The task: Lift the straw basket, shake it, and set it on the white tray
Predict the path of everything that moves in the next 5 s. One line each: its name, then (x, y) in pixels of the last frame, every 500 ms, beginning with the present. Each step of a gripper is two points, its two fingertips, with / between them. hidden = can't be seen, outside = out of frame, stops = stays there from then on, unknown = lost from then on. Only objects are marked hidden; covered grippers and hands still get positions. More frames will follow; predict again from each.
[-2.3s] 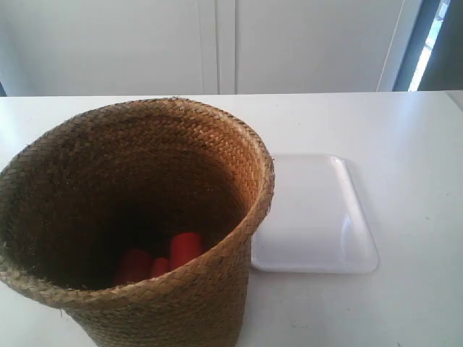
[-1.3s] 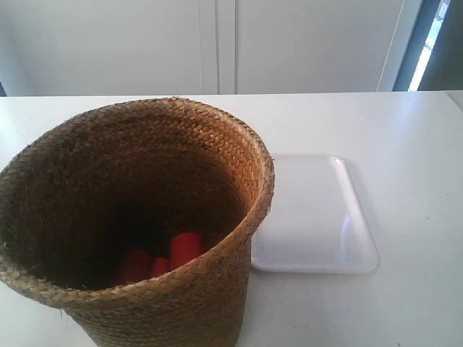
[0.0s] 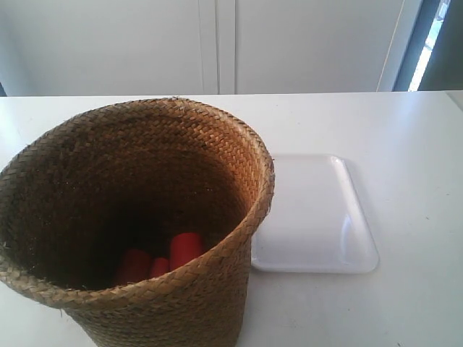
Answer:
woven straw basket: (142, 226) (142, 226) (142, 226) (142, 226) (142, 226) (142, 226) (142, 226) (142, 226) (146, 223) (152, 153) (162, 125)
pile of red cylinders: (163, 273) (163, 273) (163, 273) (163, 273) (163, 273) (163, 273) (163, 273) (163, 273) (165, 272) (172, 208) (183, 167)
robot's left gripper: outside outside outside outside outside outside outside outside/(31, 83) (2, 119)/(36, 105) (7, 73)/(21, 67) outside
robot's right gripper: outside outside outside (387, 61)/(387, 61) (328, 98)/(328, 98) (277, 111)/(329, 118) (259, 128)/(313, 137) (239, 153)/(289, 164) (233, 181)/(267, 187) (250, 147)/(259, 149) (299, 24)/(308, 25)

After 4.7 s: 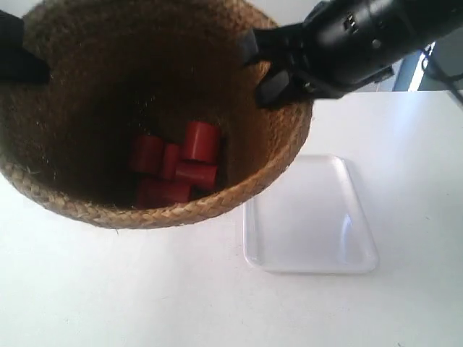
woven straw basket: (153, 107) (168, 137) (183, 166) (193, 174) (190, 169) (151, 154) (153, 147) (146, 143) (146, 149) (146, 140) (150, 158)
pile of red cylinders: (176, 166) (188, 168) (201, 170) (212, 172) (213, 175) (172, 181) (188, 172) (183, 163) (177, 151) (186, 129) (184, 193)
robot's left gripper: outside outside outside outside outside outside (0, 24)/(12, 23) outside outside (9, 64)/(20, 64) outside
robot's right gripper: (272, 66)/(281, 68) (313, 79)/(322, 78) (368, 136)/(377, 133) (359, 113)/(368, 110) (358, 114)/(367, 112) (258, 120)/(266, 117) (259, 114)/(267, 111) (254, 118)/(262, 116) (255, 115)/(264, 113) (240, 128)/(249, 126) (279, 26)/(288, 26)

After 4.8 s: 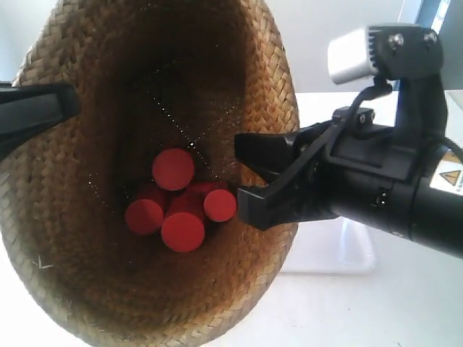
woven straw basket: (148, 159) (154, 156) (165, 138) (156, 154) (155, 142) (153, 139) (150, 140) (153, 145) (159, 148) (184, 146) (222, 143)
pile of red cylinders: (180, 201) (189, 181) (199, 150) (185, 178) (189, 166) (192, 162) (192, 167) (190, 175) (195, 188) (217, 199) (248, 207)
robot's left gripper: (2, 51)/(12, 51) outside/(10, 53) outside/(7, 43) outside/(10, 54) outside (4, 51)/(16, 53) outside/(4, 30) outside outside (26, 46)/(37, 40) (45, 52)/(57, 48)
robot's right gripper: (250, 112)/(259, 110) (260, 117)/(269, 115) (273, 99)/(282, 97) (256, 108)/(265, 106) (257, 88)/(267, 85) (252, 106)/(261, 104) (261, 78)/(270, 75) (279, 13)/(289, 12) (269, 52)/(279, 50) (291, 97)/(299, 96) (329, 100)/(336, 98)

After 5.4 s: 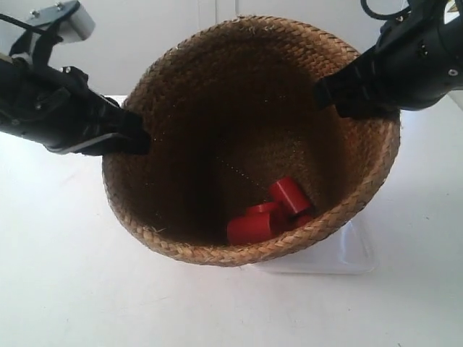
woven straw basket: (252, 140) (273, 141) (295, 141) (314, 137) (320, 139) (315, 146) (313, 145) stops
pile of red cylinders: (272, 214) (283, 217) (293, 220) (303, 218) (309, 219) (309, 222) (307, 219) hidden hidden hidden hidden
robot's left gripper: (96, 63)/(110, 61) (127, 49)/(141, 44) (169, 56)/(184, 51) (189, 38)/(202, 32) (205, 32)/(218, 26) (203, 33)/(219, 26) (191, 23)/(237, 3) (174, 11)/outside outside (112, 1)/(134, 1) (43, 67)/(46, 68)
robot's right gripper: (362, 76)/(370, 74) (401, 78)/(409, 75) (404, 83)/(413, 80) (413, 96)/(421, 94) (410, 112)/(419, 111) (396, 117)/(409, 114) (379, 115)/(427, 105) (384, 79)/(445, 67) (422, 19)/outside outside outside

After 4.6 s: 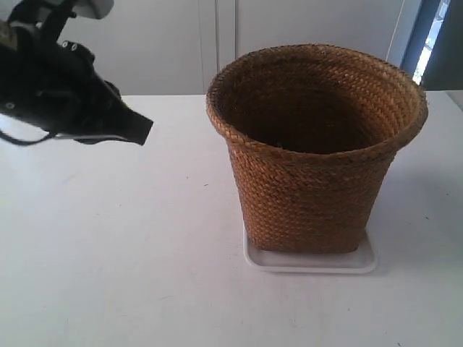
robot's left gripper: (107, 27)/(111, 27) (42, 78)/(45, 78) (42, 80)/(45, 80) outside stops

